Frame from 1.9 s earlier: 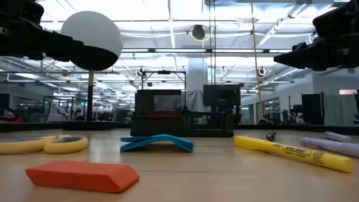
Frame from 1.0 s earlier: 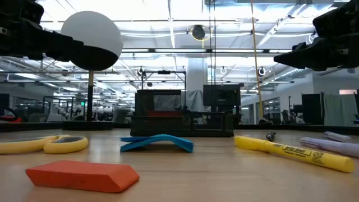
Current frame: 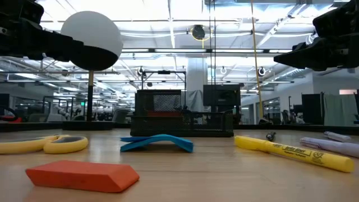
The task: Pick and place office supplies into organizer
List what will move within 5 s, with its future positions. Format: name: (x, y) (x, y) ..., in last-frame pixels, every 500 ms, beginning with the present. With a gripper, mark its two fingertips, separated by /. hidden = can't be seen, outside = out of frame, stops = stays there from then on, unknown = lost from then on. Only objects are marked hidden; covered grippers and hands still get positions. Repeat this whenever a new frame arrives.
robot's left gripper: (82, 44)/(71, 40) (82, 44)/(71, 40) (82, 44)/(71, 40) (82, 44)/(71, 40) (82, 44)/(71, 40) (82, 44)/(71, 40) (82, 44)/(71, 40) (82, 44)/(71, 40) (82, 44)/(72, 40) (84, 28)/(75, 21) (84, 11)/(79, 4)
robot's right gripper: (280, 67)/(276, 67) (280, 67)/(276, 67) (280, 67)/(276, 67) (280, 67)/(276, 67) (280, 67)/(276, 67) (280, 67)/(276, 67) (280, 67)/(276, 67) (280, 67)/(276, 67) (280, 67)/(276, 67) (277, 51)/(274, 48) (286, 0)/(284, 2)

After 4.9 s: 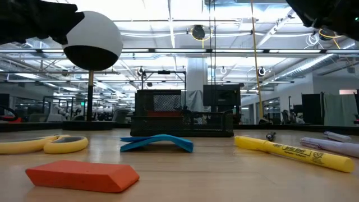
gray pen with blue cap: (338, 136) (338, 136) (338, 136) (338, 136) (338, 136) (338, 136) (338, 136) (339, 136) (349, 138) (343, 137) (297, 115)
robot's left gripper: (84, 14)/(77, 7) (79, 1)/outside (81, 5)/outside (81, 6)/outside (83, 9)/(79, 0) (84, 11)/(80, 2) stops
robot's right gripper: (284, 4)/(282, 5) (278, 1)/(276, 2) (266, 32)/(262, 33) (287, 66)/(280, 65) (315, 83)/(296, 82) (339, 96)/(312, 94) (346, 105)/(319, 103) (355, 133)/(325, 128) (352, 137)/(340, 135) (346, 134)/(342, 134) (302, 111)/(299, 110)

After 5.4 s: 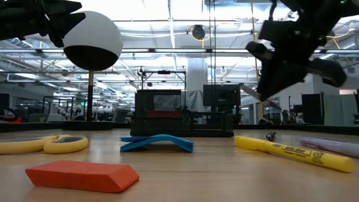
gray pen with blue cap: (260, 97) (218, 61) (207, 31) (197, 2) (196, 0) stops
robot's left gripper: (85, 14)/(81, 4) (90, 18)/(87, 9) (102, 17)/(100, 9) (142, 10)/(143, 4) (168, 21)/(170, 15) (174, 9)/(175, 0) (178, 6)/outside (190, 9)/outside (204, 10)/(207, 1) (206, 10)/(206, 8) (206, 8)/(207, 6)
robot's right gripper: (259, 94)/(258, 93) (216, 57)/(216, 57) (197, 6)/(198, 6) outside outside outside outside outside stops

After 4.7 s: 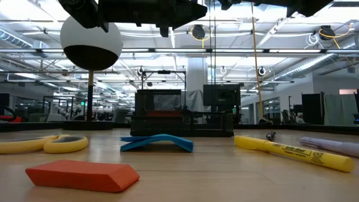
gray pen with blue cap: (195, 0) (193, 0) hidden (183, 0) (183, 0) (186, 2) (198, 6) (199, 5) (203, 4) (211, 2) (212, 6)
robot's left gripper: (206, 10)/(206, 8) (206, 11)/(207, 9) outside (192, 11)/(193, 8) (192, 16)/(192, 12) (192, 26)/(193, 22) (203, 28)/(203, 24) (203, 25)/(204, 21) (217, 24)/(218, 20) (224, 20)/(225, 15) (223, 24)/(224, 17)
robot's right gripper: outside outside outside outside (214, 23)/(212, 13) (209, 16)/(207, 6) (208, 16)/(205, 5) (205, 17)/(203, 6) (205, 18)/(203, 7) (205, 18)/(203, 11) (207, 17)/(206, 13)

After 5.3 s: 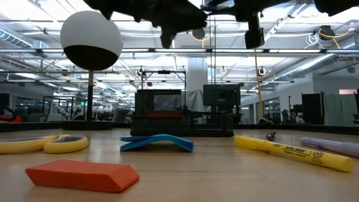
gray pen with blue cap: (213, 8) (213, 4) (197, 5) (190, 28) (184, 50) (180, 68) (177, 83) (176, 91) (175, 99) (174, 102) (174, 102)
robot's left gripper: (204, 20)/(205, 14) (169, 6)/(171, 2) (153, 11)/(155, 8) (143, 10)/(145, 6) stops
robot's right gripper: (209, 14)/(209, 10) (204, 2)/outside outside (190, 18)/(190, 19) (182, 44)/(182, 45) (178, 63)/(178, 64) (176, 67)/(177, 69) (177, 62)/(177, 65) (184, 50)/(184, 52) (214, 47)/(211, 48) (230, 69)/(226, 67)

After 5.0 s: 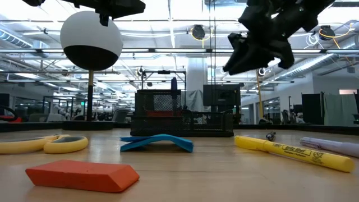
black pen: (271, 136) (271, 136) (271, 136) (274, 136) (273, 132) (268, 125) (242, 90) (203, 35) (190, 7) (190, 2) (190, 2)
robot's left gripper: (144, 8)/(146, 5) (144, 8)/(146, 5) (144, 9)/(146, 5) (144, 10)/(146, 7) (144, 10)/(146, 7) (144, 10)/(146, 7) (144, 10)/(146, 7) (147, 1)/outside (158, 8)/(158, 5) (162, 6)/(162, 3) (162, 12)/(163, 9)
robot's right gripper: (230, 69)/(226, 67) (257, 85)/(249, 82) (267, 94)/(258, 92) (281, 125)/(270, 123) (286, 141)/(277, 140) (274, 128)/(272, 128) (249, 90)/(247, 89) (201, 29)/(200, 29) outside outside outside

